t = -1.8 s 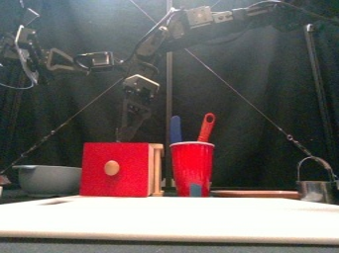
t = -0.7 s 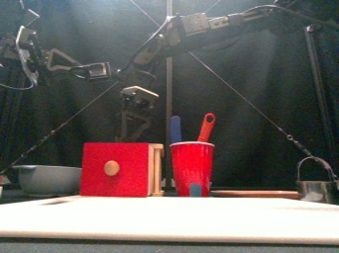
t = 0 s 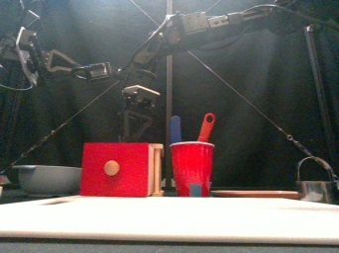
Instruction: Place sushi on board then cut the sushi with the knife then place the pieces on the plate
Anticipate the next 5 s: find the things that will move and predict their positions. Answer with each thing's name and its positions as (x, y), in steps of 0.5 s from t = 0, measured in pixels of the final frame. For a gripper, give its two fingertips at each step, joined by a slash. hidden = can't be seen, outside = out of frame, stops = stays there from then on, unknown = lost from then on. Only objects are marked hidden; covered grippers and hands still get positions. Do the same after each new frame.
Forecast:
toy sushi roll: hidden (126, 127) (152, 105) (178, 117) (191, 146) (194, 167) (198, 177) (200, 187) stops
robot's left gripper: (78, 75)/(78, 75) (78, 75)/(78, 75) (78, 75)/(78, 75) (79, 74)/(79, 74) (80, 79)/(80, 79) (81, 84)/(81, 84) stops
robot's right gripper: (122, 140)/(118, 138) (127, 101)/(123, 102) (148, 71)/(141, 77) (205, 104)/(197, 109) (197, 126)/(188, 120) (197, 145)/(190, 130) (204, 161)/(196, 144) (209, 150)/(206, 143) (190, 149)/(204, 163) (182, 160)/(205, 175) (181, 169)/(205, 179)

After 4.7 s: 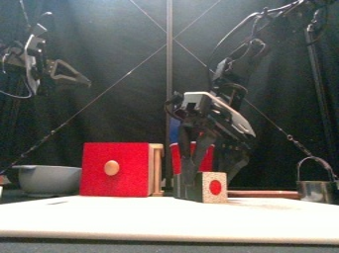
toy sushi roll: (200, 187) (200, 187) (198, 185) (200, 179) (206, 180) (204, 186) stops
robot's left gripper: (80, 85)/(80, 85) (80, 85)/(80, 85) (80, 85)/(80, 85) (80, 86)/(80, 86) (80, 86)/(80, 86) (80, 86)/(80, 86) (80, 86)/(80, 86) (85, 79)/(85, 79) (96, 84)/(96, 84) (94, 88)/(94, 88) (91, 94)/(91, 94)
robot's right gripper: (183, 169)/(207, 181) (181, 172)/(206, 182) (181, 167)/(205, 177) (181, 163)/(213, 173) (175, 152)/(219, 163) (164, 159)/(213, 169) (185, 109)/(218, 126) (229, 111)/(232, 124) (229, 122)/(225, 126) (211, 121)/(207, 126) (205, 126)/(201, 131)

